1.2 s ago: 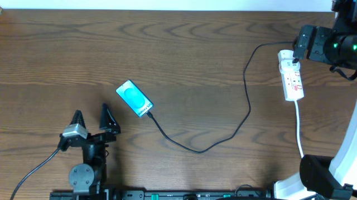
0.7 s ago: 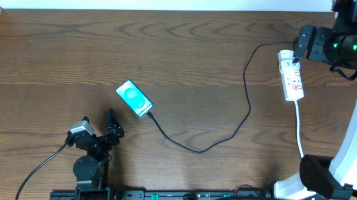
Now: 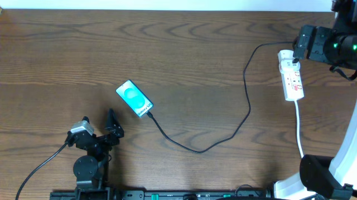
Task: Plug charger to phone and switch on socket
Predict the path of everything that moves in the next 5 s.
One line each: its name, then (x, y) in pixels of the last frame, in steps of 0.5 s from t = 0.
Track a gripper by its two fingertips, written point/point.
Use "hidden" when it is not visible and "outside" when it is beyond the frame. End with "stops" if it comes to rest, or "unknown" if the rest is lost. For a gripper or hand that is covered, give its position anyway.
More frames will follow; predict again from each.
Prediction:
robot's right gripper: (295, 44)/(334, 51) (295, 44)/(334, 51) (283, 24)/(320, 29) (272, 50)/(306, 52) (274, 91)/(306, 95) (264, 108)/(293, 113) (261, 115)/(290, 119) (260, 115)/(289, 118) (264, 112)/(295, 115) stops

